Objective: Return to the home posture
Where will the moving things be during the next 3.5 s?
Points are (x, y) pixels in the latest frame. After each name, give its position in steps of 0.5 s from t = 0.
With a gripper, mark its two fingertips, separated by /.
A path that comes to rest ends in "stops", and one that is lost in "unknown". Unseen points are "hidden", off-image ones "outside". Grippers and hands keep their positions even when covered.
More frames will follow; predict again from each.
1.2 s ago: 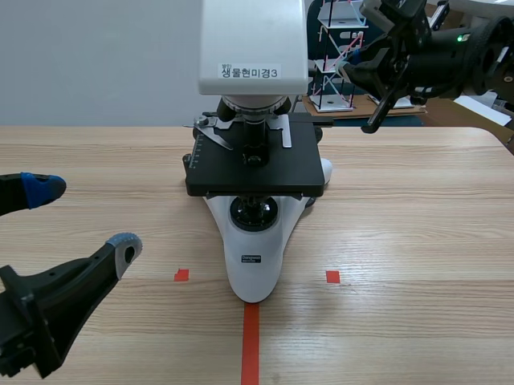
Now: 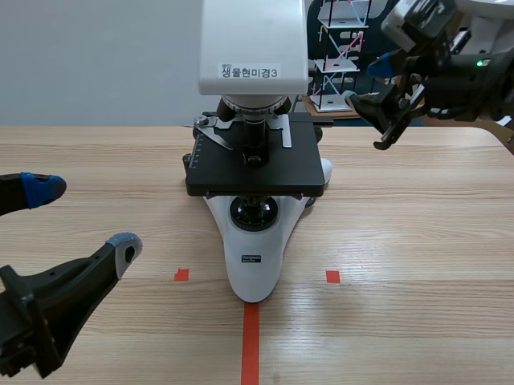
robot's right gripper: (348, 97)/(373, 68) (437, 130)/outside (451, 228)/outside (451, 230)/outside (454, 225)/outside stops

